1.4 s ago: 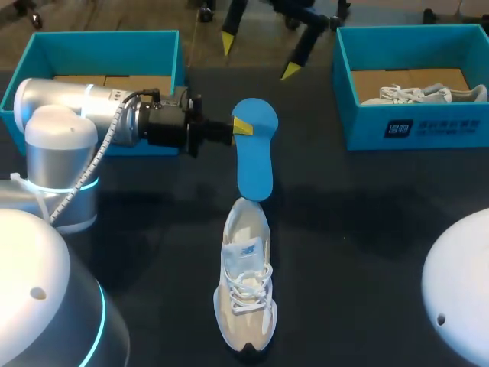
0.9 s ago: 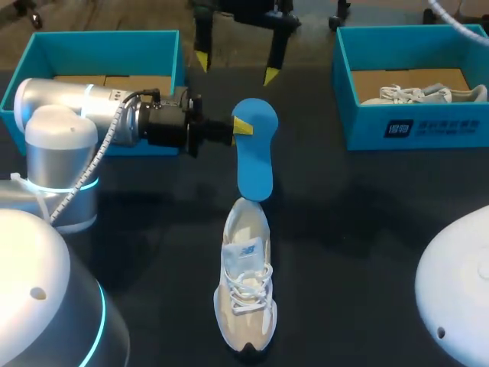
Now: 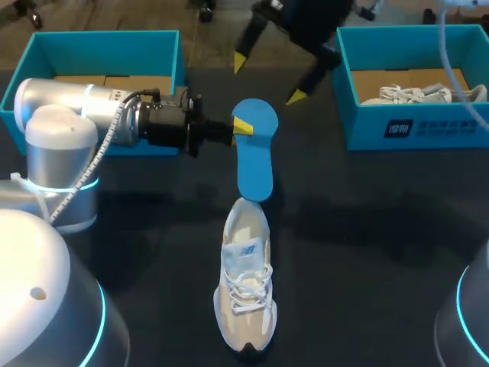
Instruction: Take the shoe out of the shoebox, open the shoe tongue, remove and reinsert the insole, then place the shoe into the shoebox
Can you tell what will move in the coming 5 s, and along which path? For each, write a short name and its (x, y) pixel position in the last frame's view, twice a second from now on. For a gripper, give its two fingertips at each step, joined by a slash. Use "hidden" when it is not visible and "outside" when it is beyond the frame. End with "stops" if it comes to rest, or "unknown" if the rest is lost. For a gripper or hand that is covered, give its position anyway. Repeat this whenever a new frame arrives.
blue and black insole: (254, 148) (255, 148) (255, 148) (249, 143) (234, 129) (226, 115) (223, 105) (219, 98) (216, 97) (213, 100) (210, 106)
robot's left gripper: (251, 133)/(251, 132) (251, 133)/(252, 132) (251, 133)/(252, 132) (250, 131)/(250, 131) (231, 120)/(231, 120) (221, 120)/(221, 120) (222, 113)/(222, 113) (218, 114)/(218, 114) (214, 106)/(214, 107) (212, 107)/(212, 107) (206, 114)/(206, 115)
robot's right gripper: (238, 73)/(284, 100) (247, 81)/(281, 115) (258, 87)/(278, 126) (267, 95)/(275, 135) (271, 98)/(274, 138) stops

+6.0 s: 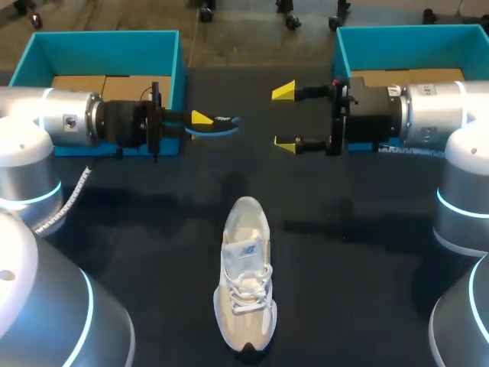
blue and black insole: (214, 126) (216, 142) (217, 152) stops
robot's left gripper: (212, 126)/(212, 127) (213, 138)/(213, 139) (214, 145)/(214, 145) stops
robot's right gripper: (272, 99)/(275, 139) (265, 110)/(269, 151) (253, 122)/(257, 164) (245, 129)/(250, 172) (232, 130)/(242, 170) (224, 141)/(233, 170) (224, 153)/(230, 172) (217, 151)/(222, 167) (217, 155)/(220, 165) (219, 158)/(220, 161) (217, 157)/(218, 161)

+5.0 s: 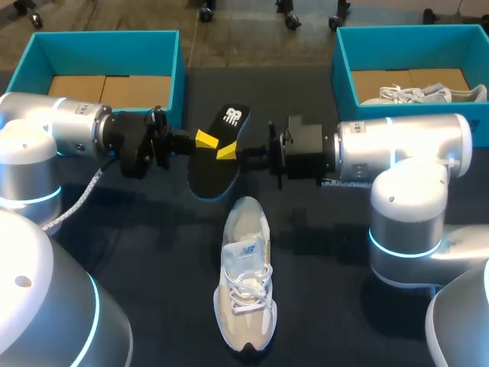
blue and black insole: (217, 154) (217, 154) (231, 154) (238, 155) (248, 145) (252, 150) (254, 154) (254, 160) (253, 157) (250, 156) (244, 160)
robot's left gripper: (216, 147)/(216, 148) (216, 147)/(216, 148) (202, 136)/(197, 163) (201, 129)/(189, 168) (201, 134)/(181, 174) (217, 149)/(193, 189) (211, 145)/(190, 187) (208, 171)/(192, 211) (209, 176)/(195, 215) (201, 193)/(188, 227) (203, 192)/(191, 226)
robot's right gripper: (217, 157)/(218, 161) (217, 158)/(217, 160) (230, 158)/(230, 159) (236, 161)/(236, 162) (248, 153)/(248, 154) (252, 158)/(252, 159) (256, 167)/(257, 168) (255, 171)/(256, 172) (253, 170)/(254, 170) (250, 170)/(251, 170) (247, 175)/(247, 175)

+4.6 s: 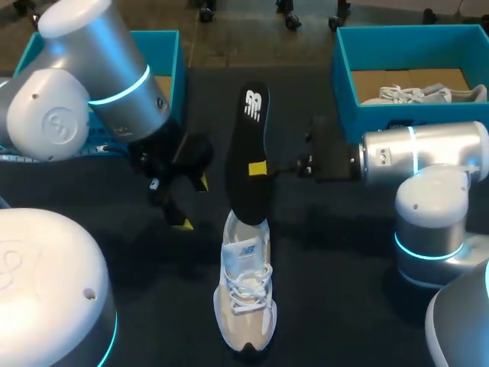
blue and black insole: (249, 156) (243, 161) (242, 165) (244, 168) (246, 168) (246, 166) (243, 166) (240, 165) (238, 169) (241, 173) (243, 172)
robot's left gripper: (201, 193)/(189, 227) (203, 193)/(192, 227) (202, 207)/(192, 241) (207, 219)/(195, 252) (208, 220)/(198, 255) (211, 220)/(202, 255) stops
robot's right gripper: (249, 171)/(250, 171) (244, 176)/(244, 176) (242, 179)/(242, 179) (244, 184)/(245, 184) (246, 186)/(246, 185) (245, 182)/(245, 182) (242, 184)/(242, 184) (238, 183)/(239, 183) (235, 186)/(236, 186) (238, 191)/(238, 191) (245, 191)/(245, 191)

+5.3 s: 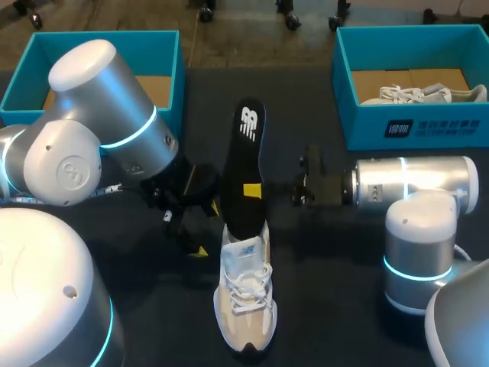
blue and black insole: (244, 171) (244, 173) (242, 182) (239, 192) (237, 203) (239, 207) (243, 205) (246, 203) (246, 208) (244, 219) (242, 228)
robot's right gripper: (244, 191)/(244, 191) (244, 192)/(244, 191) (243, 202)/(244, 201) (239, 211)/(239, 210) (236, 222)/(237, 222) (237, 227)/(238, 227) (236, 223)/(237, 222) (237, 210)/(239, 208) (240, 205)/(240, 205) (235, 222)/(235, 222) (233, 233)/(233, 233)

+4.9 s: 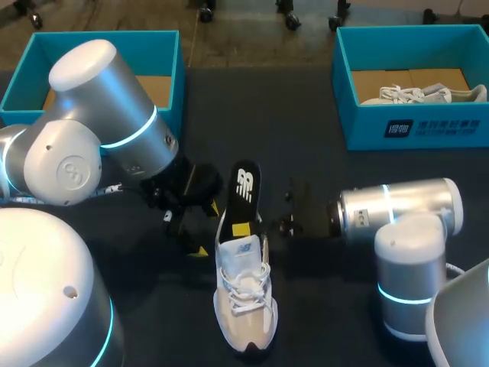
blue and black insole: (242, 228) (243, 227) (244, 231) (243, 240) (241, 249) (240, 250) (239, 254) (240, 257) (241, 258) (241, 262) (241, 267)
robot's right gripper: (233, 232)/(234, 231) (231, 220)/(234, 218) (236, 205)/(236, 205) (231, 223)/(232, 223) (228, 227)/(229, 227) (232, 214)/(233, 214) (231, 219)/(231, 219) (224, 231)/(226, 231) (227, 219)/(231, 219) (230, 225)/(231, 225) (226, 233)/(230, 234)

